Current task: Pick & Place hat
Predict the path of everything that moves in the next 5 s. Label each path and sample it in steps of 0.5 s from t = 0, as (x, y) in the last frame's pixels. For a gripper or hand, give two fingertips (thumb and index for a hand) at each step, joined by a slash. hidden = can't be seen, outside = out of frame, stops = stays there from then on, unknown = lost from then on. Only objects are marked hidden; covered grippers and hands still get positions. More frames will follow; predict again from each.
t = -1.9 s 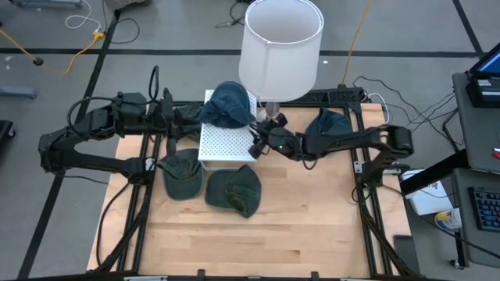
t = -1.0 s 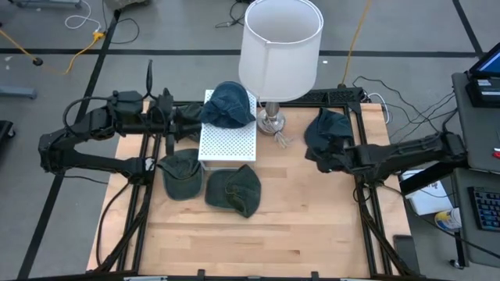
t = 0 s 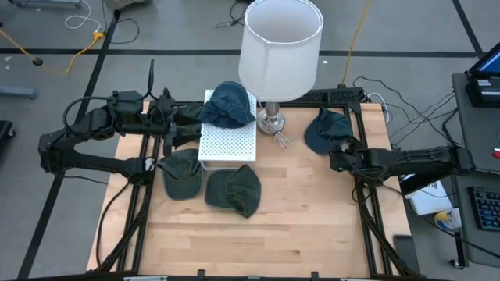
dark blue baseball cap: (328, 131) (327, 131) (320, 131) (310, 133) (298, 140) (265, 169) (233, 189) (225, 190) (223, 190) (221, 191) (220, 193)
robot's left gripper: (201, 121)/(201, 135) (201, 121)/(201, 136) (199, 126)/(200, 139) (199, 130)/(198, 143) (197, 133)/(197, 144) (196, 144)/(193, 153) (191, 157)/(185, 164) (191, 167)/(185, 175) (207, 167)/(201, 176) (209, 168)/(205, 172) (207, 169)/(206, 171)
robot's right gripper: (331, 150)/(336, 155) (328, 142)/(333, 147) (326, 146)/(326, 146) (319, 146)/(319, 146) (319, 148)/(319, 148) (293, 173)/(293, 173) (262, 187)/(262, 187) (253, 186)/(253, 186) (253, 187)/(253, 187) (253, 191)/(253, 191) (253, 196)/(253, 195)

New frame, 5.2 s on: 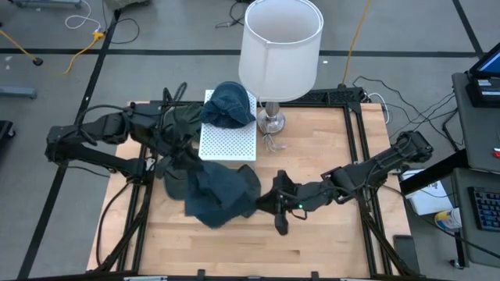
dark blue baseball cap: (220, 194) (209, 161) (199, 129) (190, 99) (188, 81) (199, 73) (214, 76) (224, 86) (225, 89) (229, 98) (228, 102)
human hand: outside outside outside outside outside outside (136, 273)/(126, 269) (147, 278)/(141, 275) outside outside outside
robot's left gripper: (205, 166)/(203, 167) (191, 137)/(191, 140) (188, 106)/(189, 109) (183, 76)/(184, 78) (177, 57)/(179, 59) (189, 49)/(190, 51) (203, 46)/(205, 48) (220, 63)/(221, 65) (220, 66)/(221, 68) (228, 80)/(228, 82) (225, 93)/(225, 95)
robot's right gripper: (254, 207)/(255, 204) (265, 207)/(266, 198) (272, 173)/(273, 164) (273, 162)/(274, 153) (271, 167)/(272, 158) (269, 170)/(270, 162) (269, 171)/(270, 163) (269, 172)/(270, 163) (269, 178)/(270, 171) (270, 179)/(270, 172) (271, 187)/(272, 181)

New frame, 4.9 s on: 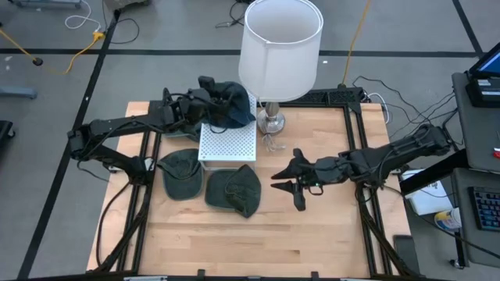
robot's left gripper: (225, 91)/(226, 93) (225, 101)/(226, 103) (230, 112)/(231, 115) (230, 109)/(232, 119) (228, 108)/(230, 122) (222, 110)/(225, 125) (211, 126)/(213, 141) (199, 155)/(195, 168) (197, 186)/(193, 196) (196, 208)/(194, 213) (194, 203)/(193, 208)
robot's right gripper: (271, 185)/(272, 179) (270, 189)/(270, 183) (270, 189)/(270, 184) (270, 189)/(270, 184) (270, 189)/(270, 184) (270, 189)/(270, 184) (270, 189)/(270, 184) (269, 189)/(269, 184) (269, 190)/(270, 186) (270, 194)/(270, 189) (273, 204)/(273, 198)

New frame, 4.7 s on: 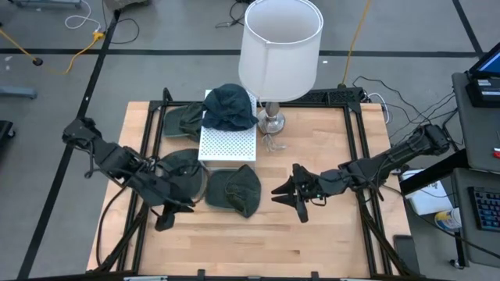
dark green baseball cap: (234, 190) (234, 190) (234, 190) (234, 190) (234, 190) (234, 190) (234, 190) (235, 195) (237, 197) (240, 186) (241, 176)
robot's left gripper: (195, 206)/(194, 211) (196, 205)/(195, 209) (200, 200)/(199, 205) (204, 202)/(202, 211) (215, 201)/(213, 213) (220, 201)/(219, 209) (220, 202)/(219, 210) (218, 206)/(218, 207) (215, 207)/(215, 207) (211, 201)/(211, 201) (214, 190)/(214, 190)
robot's right gripper: (272, 199)/(272, 194) (274, 207)/(273, 198) (276, 212)/(274, 201) (276, 213)/(274, 201) (276, 213)/(274, 201) (276, 213)/(274, 201) (276, 213)/(274, 201) (277, 215)/(275, 203) (285, 223)/(280, 213) (283, 222)/(278, 211) (271, 201)/(271, 191)

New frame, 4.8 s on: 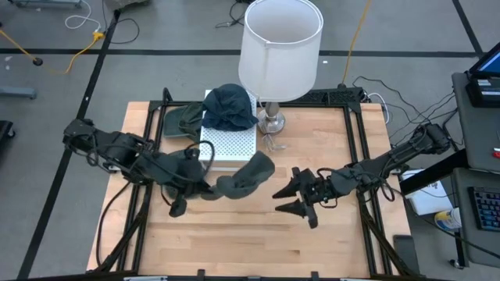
dark green baseball cap: (243, 177) (238, 175) (233, 173) (234, 177) (238, 183) (240, 195) (243, 206) (245, 217) (245, 219) stops
robot's left gripper: (213, 191)/(213, 192) (214, 186)/(214, 187) (211, 188)/(211, 189) (211, 191)/(211, 192) (214, 192)/(213, 193) (208, 188)/(206, 193) (210, 189)/(209, 191) (222, 186)/(219, 191) (231, 195)/(229, 198) (238, 202)/(236, 205) (234, 211)/(232, 214)
robot's right gripper: (275, 209)/(272, 198) (264, 203)/(266, 191) (247, 203)/(250, 191) (244, 206)/(243, 195) (246, 207)/(245, 207) (255, 223)/(255, 223) (261, 235)/(261, 235) (263, 238)/(263, 238) (265, 240)/(265, 240) stops

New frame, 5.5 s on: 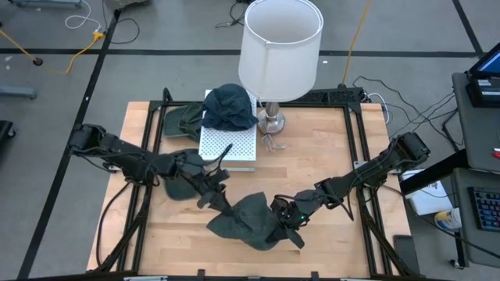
dark green baseball cap: (246, 222) (228, 207) (210, 193) (212, 177) (219, 162) (220, 146) (227, 143) stops
robot's left gripper: (232, 214)/(231, 214) (226, 212)/(225, 212) (217, 201)/(216, 201) (208, 181)/(208, 182) (208, 155)/(208, 157) (212, 129)/(212, 130) (222, 115)/(222, 117) (223, 107)/(223, 109) (223, 115)/(224, 118) (226, 109)/(226, 110) (226, 108)/(227, 114)
robot's right gripper: (266, 241)/(266, 241) (265, 240)/(264, 235) (274, 247)/(275, 238) (267, 236)/(268, 227) (264, 230)/(265, 221) (263, 228)/(265, 219) stops

